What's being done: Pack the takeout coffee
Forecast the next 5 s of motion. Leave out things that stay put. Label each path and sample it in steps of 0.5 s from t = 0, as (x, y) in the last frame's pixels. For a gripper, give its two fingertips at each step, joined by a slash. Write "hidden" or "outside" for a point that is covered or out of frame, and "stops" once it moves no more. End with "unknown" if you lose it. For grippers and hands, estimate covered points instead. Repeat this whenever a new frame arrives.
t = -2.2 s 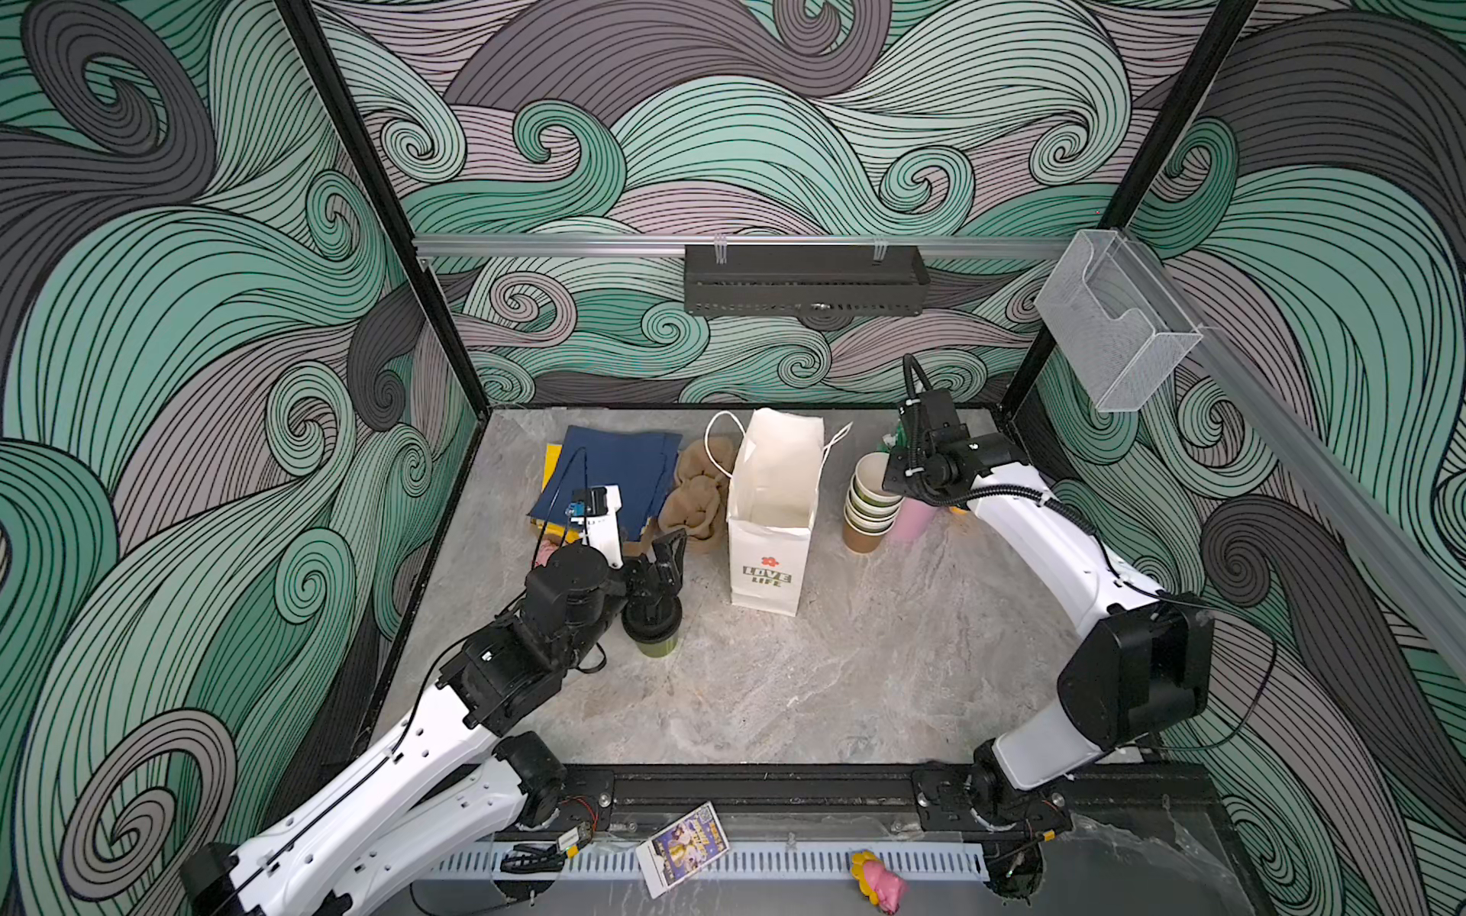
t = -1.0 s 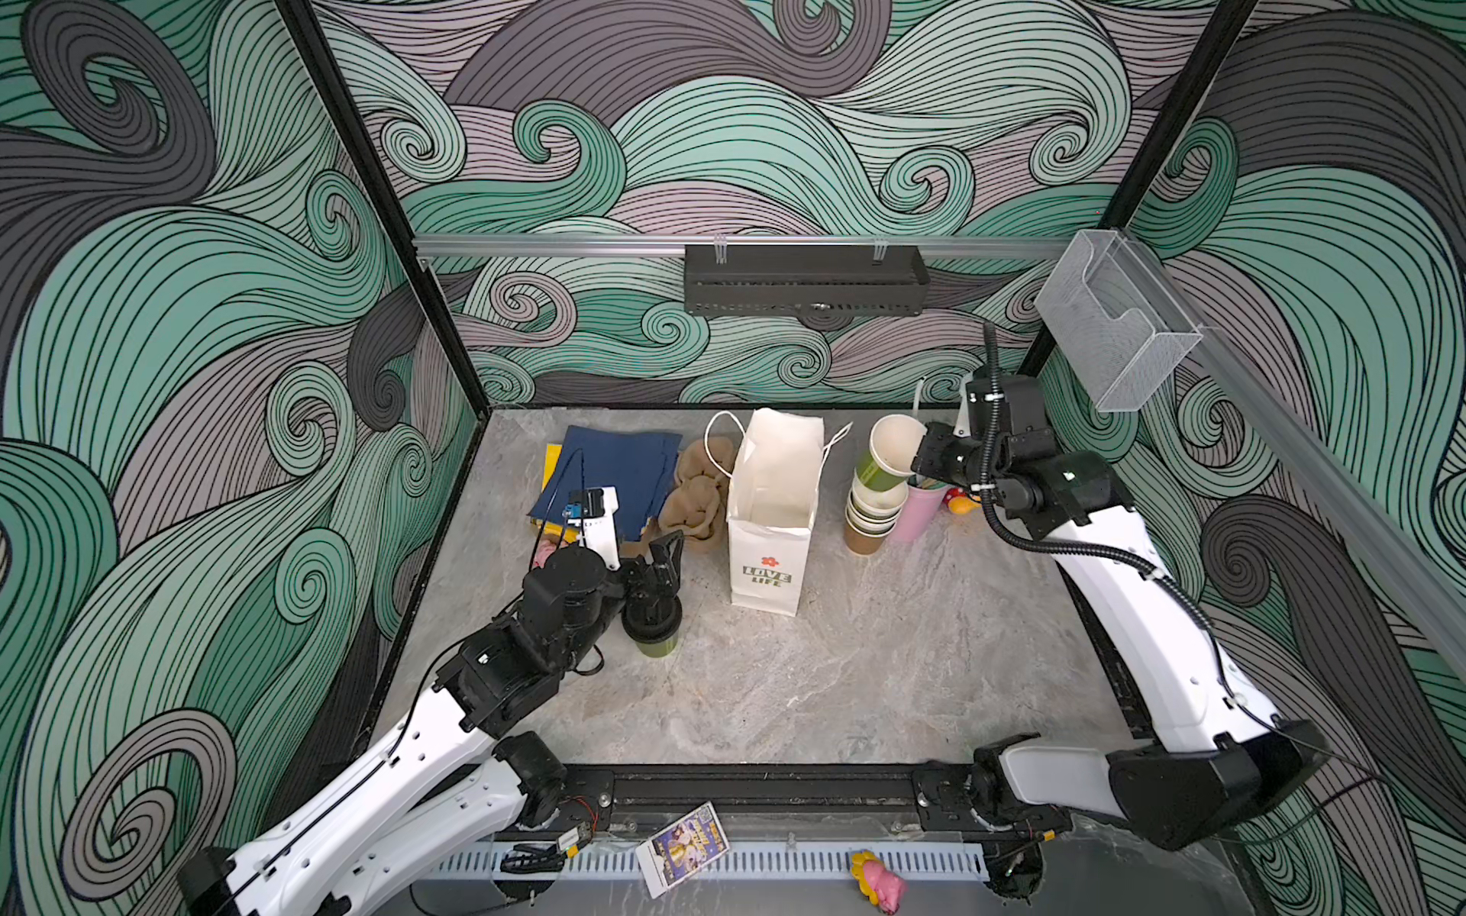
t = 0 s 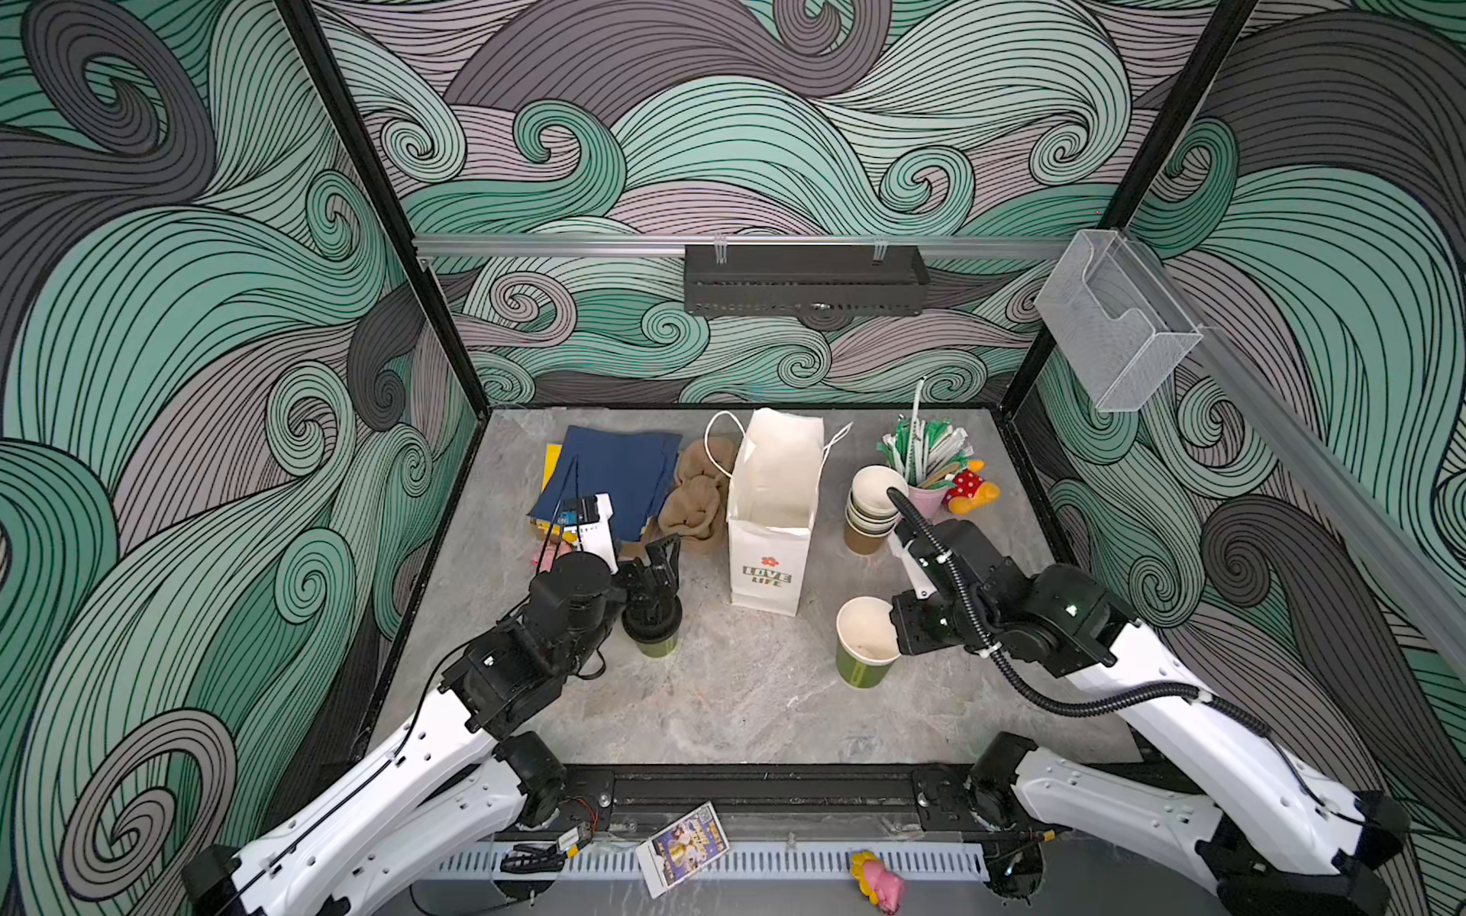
green paper cup: (864, 641) (825, 666) (807, 664) stops
robot's left gripper: (622, 543)/(676, 537) (620, 547)/(673, 540) (619, 547)/(673, 540) (618, 547)/(671, 539) (617, 546)/(670, 538) (616, 547)/(670, 539) (549, 559)/(610, 538) (562, 600)/(602, 568) (576, 597)/(611, 565) stops
robot's right gripper: (894, 617)/(895, 616) (848, 643)/(849, 643) (822, 639)/(822, 639) (820, 640)/(821, 640) (814, 644)/(831, 638) (865, 597)/(898, 595) (874, 602)/(909, 604) (888, 606)/(924, 609) stops

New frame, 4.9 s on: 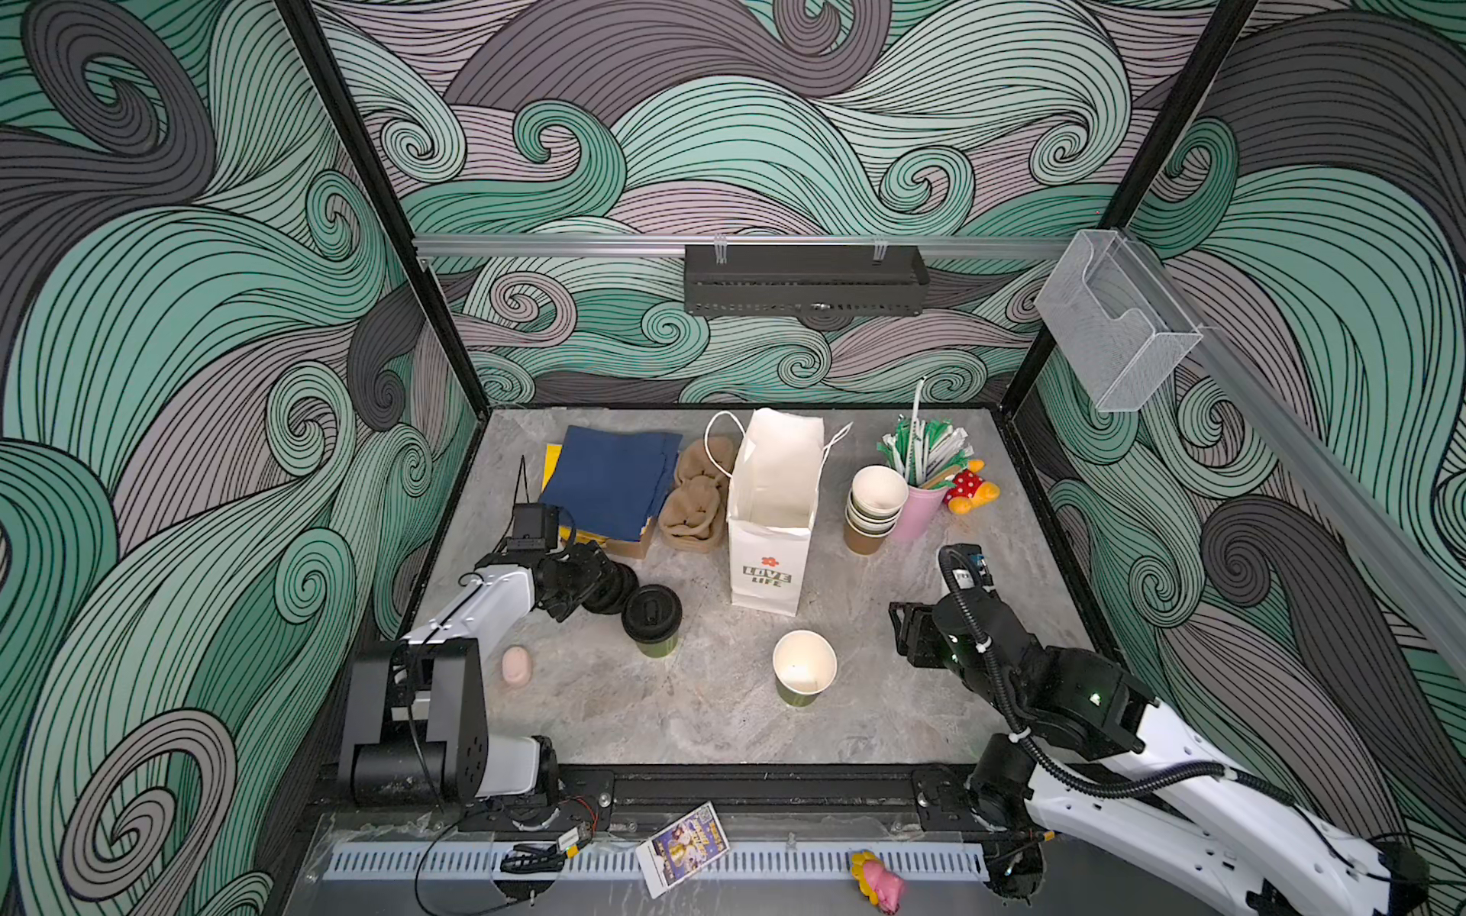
black cup lid: (609, 584) (612, 584) (612, 577) (615, 556) (655, 590) (728, 653) (782, 669) (800, 660) stops
robot's left gripper: (583, 598)/(614, 568) (586, 602)/(620, 574) (586, 599)/(618, 575) (576, 564)/(611, 544) (629, 585)/(670, 587) (708, 648)/(740, 684) (774, 641)/(795, 686) (782, 628)/(802, 671) (789, 631)/(810, 673) stops
robot's right gripper: (890, 607)/(928, 610) (891, 606)/(929, 610) (891, 607)/(929, 610) (891, 608)/(929, 611) (896, 607)/(933, 612) (900, 611)/(939, 618) (929, 607)/(970, 617) (942, 605)/(984, 615) stops

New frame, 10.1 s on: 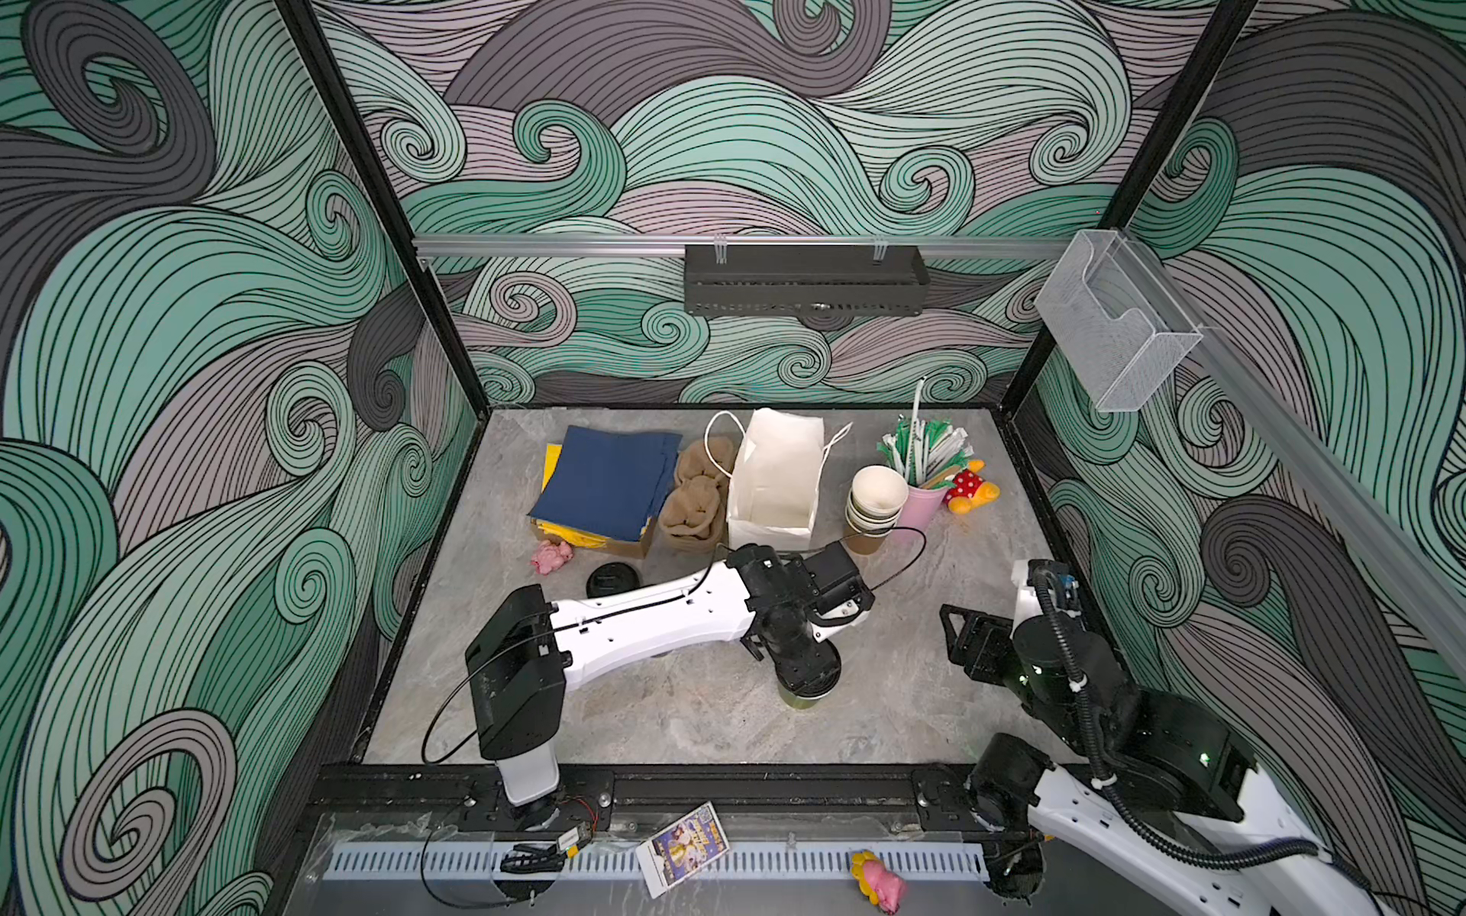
robot's right gripper: (942, 609)/(985, 619) (941, 610)/(984, 621) (936, 612)/(979, 623) (903, 646)/(943, 655) (867, 679)/(899, 689) (844, 674)/(866, 686) (829, 673)/(847, 683) stops

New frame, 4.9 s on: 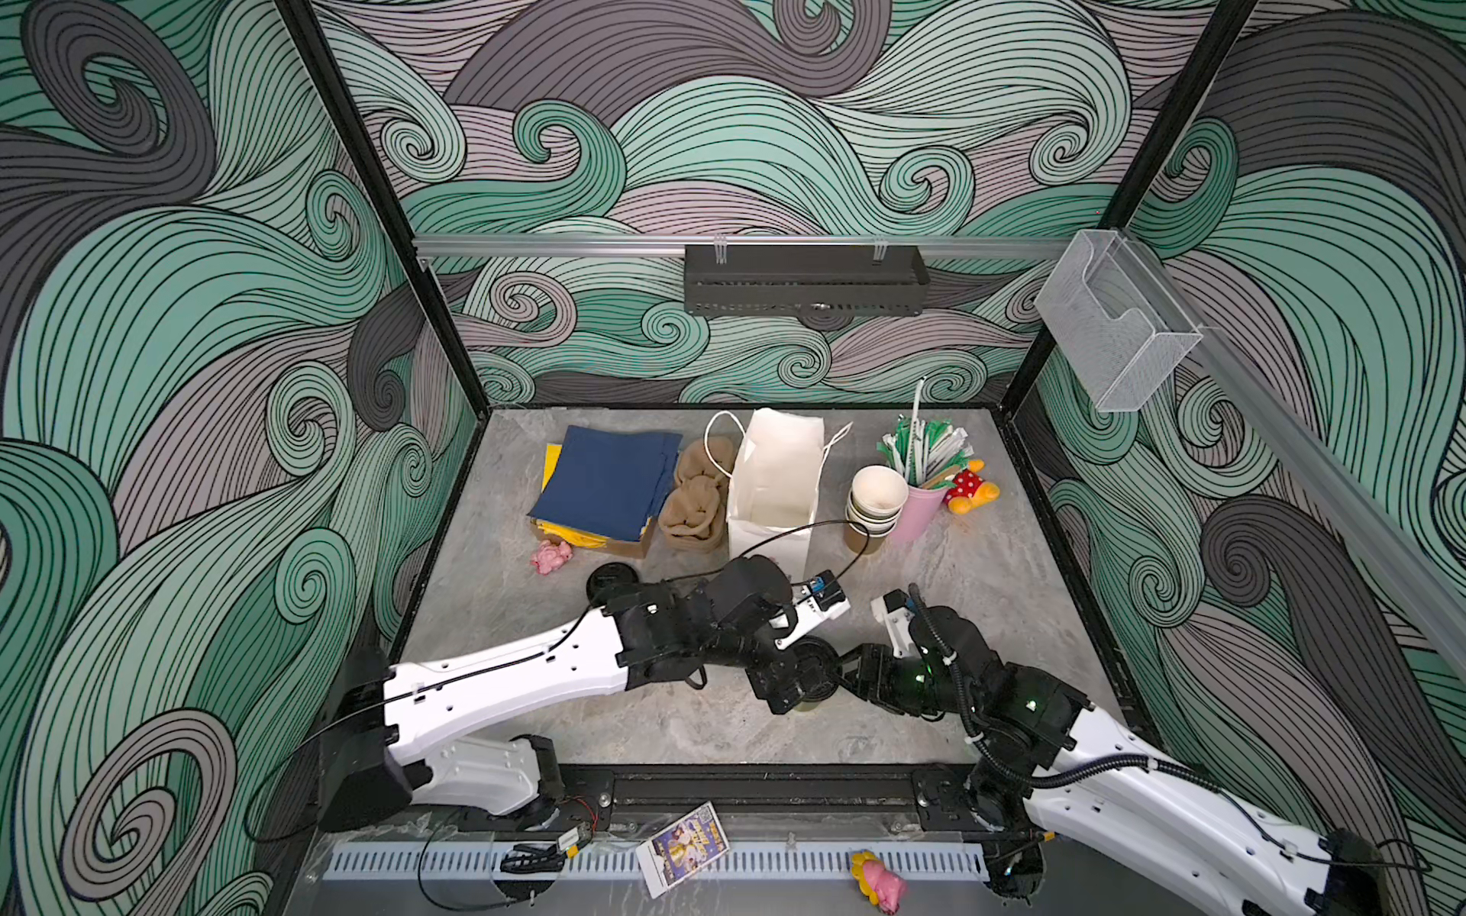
robot's left gripper: (796, 623)/(827, 683) (742, 640)/(796, 663) (749, 646)/(799, 653) (766, 651)/(808, 655) stops

